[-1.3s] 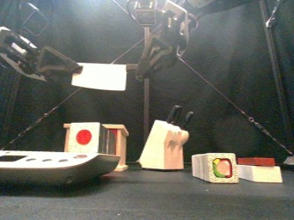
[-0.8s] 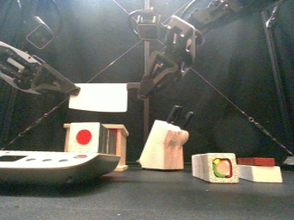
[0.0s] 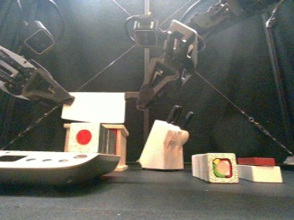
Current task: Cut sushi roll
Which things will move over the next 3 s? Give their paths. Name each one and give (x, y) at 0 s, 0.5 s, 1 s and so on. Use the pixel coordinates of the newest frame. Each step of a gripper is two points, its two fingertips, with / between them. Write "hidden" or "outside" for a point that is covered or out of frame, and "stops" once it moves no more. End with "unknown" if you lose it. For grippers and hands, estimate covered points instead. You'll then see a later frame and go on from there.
toy cleaver with white blade: (101, 106) (101, 111) (101, 112) (100, 115) (98, 124) (96, 134) (95, 136)
robot's left gripper: (71, 98)/(68, 96) (70, 104)/(68, 103) (69, 107)/(67, 105) (68, 109)/(66, 107) (67, 116)/(64, 115) (64, 132)/(62, 131) (65, 133)/(62, 132)
robot's right gripper: (143, 94)/(144, 100) (144, 100)/(145, 106) (144, 101)/(144, 106) (143, 102)/(144, 107) (144, 111)/(145, 116) (142, 132)/(144, 135) (138, 134)/(140, 138)

